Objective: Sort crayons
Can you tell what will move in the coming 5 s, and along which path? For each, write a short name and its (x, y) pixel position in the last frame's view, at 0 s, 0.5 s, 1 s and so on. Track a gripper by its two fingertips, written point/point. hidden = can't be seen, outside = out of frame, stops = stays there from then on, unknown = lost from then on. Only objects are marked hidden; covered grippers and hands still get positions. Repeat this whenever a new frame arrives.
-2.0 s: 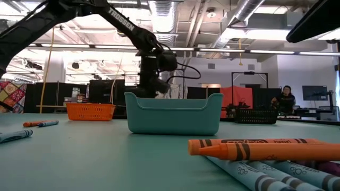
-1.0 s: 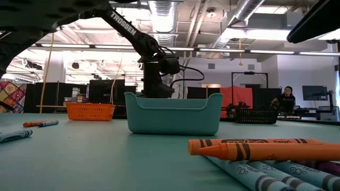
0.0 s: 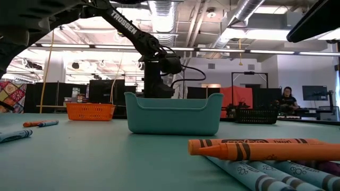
robot's left gripper: (152, 116)/(149, 117) (152, 117)/(150, 117) (163, 116)/(161, 117) (166, 116)/(164, 117) (164, 120)/(162, 121) (165, 117)/(165, 117) (168, 108)/(168, 108) (168, 115)/(167, 116) (170, 119)/(169, 120) (168, 114)/(167, 114) (160, 119)/(159, 120)
robot's right gripper: (294, 40)/(289, 39) (295, 41)/(289, 39) (294, 42)/(288, 40) (295, 42)/(290, 40) (295, 41)/(290, 39) (295, 42)/(290, 40) (295, 42)/(290, 40) (294, 42)/(289, 40) (294, 42)/(289, 40) (296, 42)/(290, 40) (310, 35)/(301, 35)

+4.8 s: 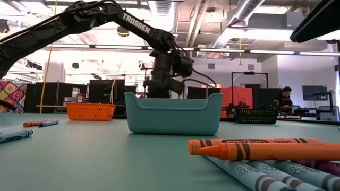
orange crayon: hidden hidden hidden hidden hidden hidden hidden hidden (152, 43) (132, 46) (140, 62)
robot's left gripper: (154, 117)/(152, 116) (163, 119)/(162, 120) (164, 118)/(163, 119) (162, 121)/(162, 122) (155, 115)/(154, 117) (147, 123)/(145, 124) (148, 124)/(148, 124) (157, 93)/(157, 93) (145, 41)/(145, 41) (124, 51)/(124, 51) (138, 67)/(138, 67)
robot's right gripper: (299, 40)/(292, 39) (325, 30)/(313, 31) (323, 30)/(311, 31) (324, 29)/(313, 31) (323, 31)/(312, 31) (327, 30)/(315, 31) (328, 26)/(315, 28) (328, 25)/(316, 27) (308, 29)/(300, 28) (289, 35)/(285, 33) (267, 40)/(268, 37)

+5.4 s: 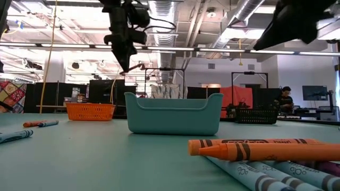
orange crayon: (131, 69) (128, 60) (113, 71) (99, 95) (98, 101) hidden hidden hidden hidden hidden hidden
robot's left gripper: (127, 71)/(127, 71) (129, 58)/(129, 58) (109, 74)/(109, 74) (96, 94)/(96, 94) (89, 104)/(89, 104) (103, 95)/(104, 95) (139, 82)/(137, 81) (167, 57)/(161, 55) (179, 33)/(172, 30) (185, 52)/(178, 50) (178, 57)/(170, 55)
robot's right gripper: (256, 49)/(258, 43) (243, 52)/(246, 45) (223, 64)/(226, 58) (220, 68)/(222, 62) (228, 70)/(230, 64) (281, 82)/(278, 76) outside outside outside outside outside

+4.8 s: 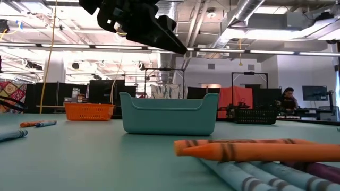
blue crayon: hidden hidden (248, 59) (177, 50) (158, 69) (157, 80) hidden hidden hidden hidden hidden
purple crayon: hidden hidden hidden hidden hidden hidden hidden hidden (8, 118) (50, 50) hidden
robot's left gripper: (185, 51)/(178, 50) (174, 57)/(164, 57) (121, 76)/(109, 80) (54, 75)/(35, 75) outside outside outside outside outside (51, 46)/(51, 46) outside
robot's right gripper: outside outside (222, 51)/(222, 51) (162, 34)/(162, 34) (142, 60)/(142, 60) (146, 72)/(146, 73) (150, 77)/(150, 78) (151, 78)/(150, 80) (156, 78)/(154, 80) (179, 43)/(176, 45) outside

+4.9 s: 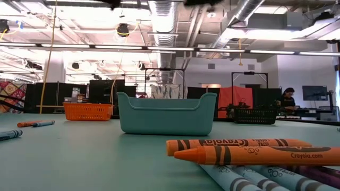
purple crayon: hidden hidden hidden hidden hidden hidden hidden hidden (224, 76) (246, 94) (249, 109)
robot's left gripper: (121, 2)/(121, 2) outside outside outside outside outside outside (155, 36)/(150, 36) (133, 54)/(124, 54) (133, 57)/(124, 59) (112, 46)/(98, 41)
robot's right gripper: (189, 0)/(185, 5) outside outside outside outside outside outside (185, 18)/(185, 18) (217, 76)/(217, 76) (242, 95)/(242, 95) (244, 110)/(244, 110)

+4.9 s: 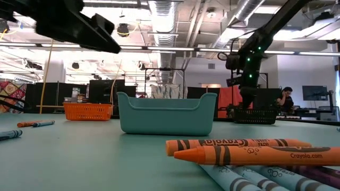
robot's left gripper: (118, 49)/(106, 45) (115, 42)/(104, 39) (120, 35)/(109, 31) (116, 34)/(104, 30) (116, 34)/(104, 29) (117, 34)/(105, 30) (115, 37)/(103, 35) (113, 41)/(101, 39) (115, 41)/(103, 40) (121, 40)/(115, 40) (142, 41)/(144, 42)
robot's right gripper: (243, 110)/(243, 109) (222, 96)/(224, 96) (190, 104)/(193, 104) (193, 121)/(195, 121) (199, 123)/(199, 123) (205, 106)/(205, 106) (232, 86)/(232, 86) (258, 96)/(258, 96) (260, 107)/(261, 107) (259, 106)/(260, 106) (239, 79)/(240, 79)

